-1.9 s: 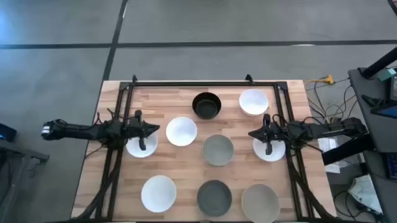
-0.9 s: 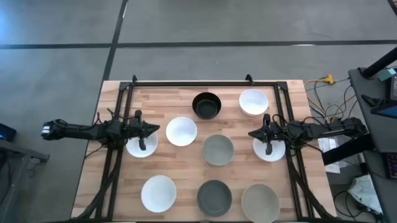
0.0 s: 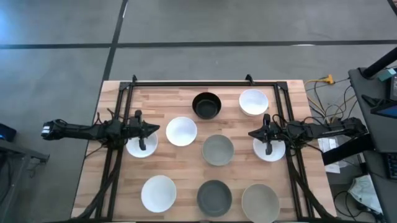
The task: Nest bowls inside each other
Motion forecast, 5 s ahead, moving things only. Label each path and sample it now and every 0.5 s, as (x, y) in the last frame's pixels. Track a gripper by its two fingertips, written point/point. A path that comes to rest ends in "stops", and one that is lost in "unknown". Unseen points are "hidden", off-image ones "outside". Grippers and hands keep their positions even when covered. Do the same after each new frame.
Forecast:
robot's left gripper: (161, 129)/(161, 129) (161, 129)/(161, 129) (161, 129)/(161, 129) (161, 129)/(161, 129) (161, 129)/(161, 129) (161, 129)/(161, 129) (161, 128)/(161, 128) (145, 111)/(145, 111) (163, 117)/(163, 117) (184, 125)/(184, 125) (187, 121)/(187, 121)
robot's right gripper: (248, 134)/(248, 134) (248, 134)/(248, 134) (248, 134)/(248, 134) (248, 133)/(248, 133) (248, 132)/(248, 132) (248, 131)/(248, 131) (248, 127)/(248, 127) (239, 118)/(239, 118) (227, 128)/(227, 128) (251, 133)/(253, 128) (264, 149)/(267, 144)

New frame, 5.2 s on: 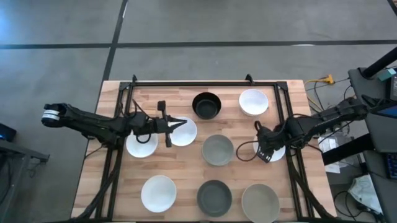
white bowl: (269, 146) (269, 146) (269, 146) (266, 143) (239, 127) (231, 135) (223, 142) (217, 149) stops
robot's right gripper: (261, 152)/(264, 148) (259, 156)/(262, 152) (258, 161)/(260, 158) (262, 157)/(262, 157) (245, 143)/(245, 142) (232, 154)/(232, 153) (230, 157)/(229, 156) stops

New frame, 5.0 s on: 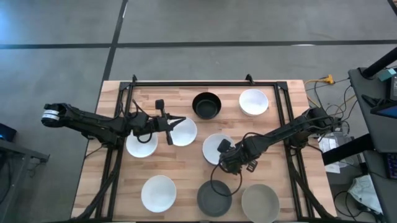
robot's right gripper: (232, 158)/(232, 158) (231, 160)/(228, 158) (232, 159)/(232, 158) (232, 159)/(232, 159) (231, 159)/(231, 159) (231, 159)/(231, 159) (232, 159)/(230, 157) (239, 161)/(238, 158) (249, 182)/(248, 179) (248, 188)/(247, 185) (249, 188)/(247, 184)

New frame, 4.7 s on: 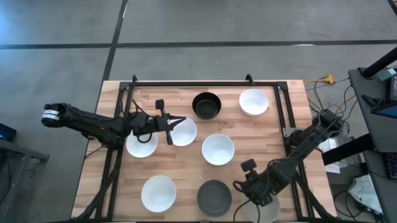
beige bowl: (261, 204) (259, 192) (258, 180) (250, 166) (222, 146) (221, 147) (222, 148) stops
robot's left gripper: (186, 117)/(186, 117) (186, 117)/(186, 117) (186, 117)/(186, 117) (186, 118)/(186, 118) (186, 121)/(186, 121) (186, 121)/(186, 121) (185, 122)/(185, 122) (185, 122)/(185, 122) (185, 123)/(185, 123) (184, 125)/(184, 125) (190, 141)/(190, 141)
robot's right gripper: (248, 187)/(247, 183) (250, 189)/(248, 185) (253, 182)/(253, 182) (243, 147)/(243, 146) (223, 129)/(223, 129) (221, 128)/(221, 128) (221, 132)/(221, 131) (220, 133)/(220, 130) (226, 139)/(225, 136) (229, 136)/(228, 133) (240, 134)/(240, 132)

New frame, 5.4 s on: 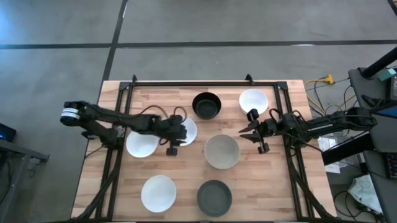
white bowl: (181, 131) (181, 126) (180, 120) (184, 118) (208, 133) (216, 141) (222, 148) (223, 152) stops
robot's left gripper: (187, 138)/(186, 142) (183, 140)/(181, 149) (178, 145)/(178, 146) (183, 129)/(183, 129) (200, 147)/(200, 147) (205, 154)/(205, 154) (209, 153)/(209, 153) (206, 155)/(206, 155) (209, 156)/(209, 156) (207, 156)/(207, 156) (211, 154)/(206, 156)
robot's right gripper: (240, 134)/(239, 132) (239, 134)/(239, 132) (239, 134)/(238, 132) (239, 134)/(238, 132) (238, 131)/(238, 129) (246, 127)/(246, 125) stops

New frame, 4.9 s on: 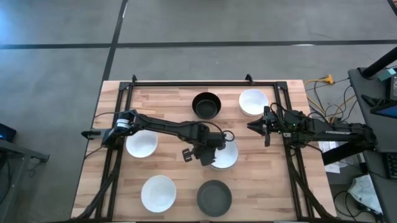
white ribbed bowl: (254, 102) (254, 102) (254, 102) (254, 102) (254, 102) (254, 102) (254, 102) (254, 102) (254, 100) (245, 107) (231, 124)
robot's left gripper: (210, 156)/(206, 157) (210, 151)/(206, 153) (206, 153)/(205, 153) (207, 148)/(204, 150) (190, 148)/(188, 152) (186, 130)/(186, 133) (169, 121)/(170, 124) stops
robot's right gripper: (247, 126)/(247, 124) (247, 126)/(247, 124) (247, 125)/(247, 123) (247, 125)/(247, 123) (246, 124)/(246, 123) (243, 120)/(243, 119) (247, 108)/(249, 106) (243, 112)/(246, 108) (244, 113)/(244, 113) (241, 119)/(241, 119) (230, 146)/(230, 146)

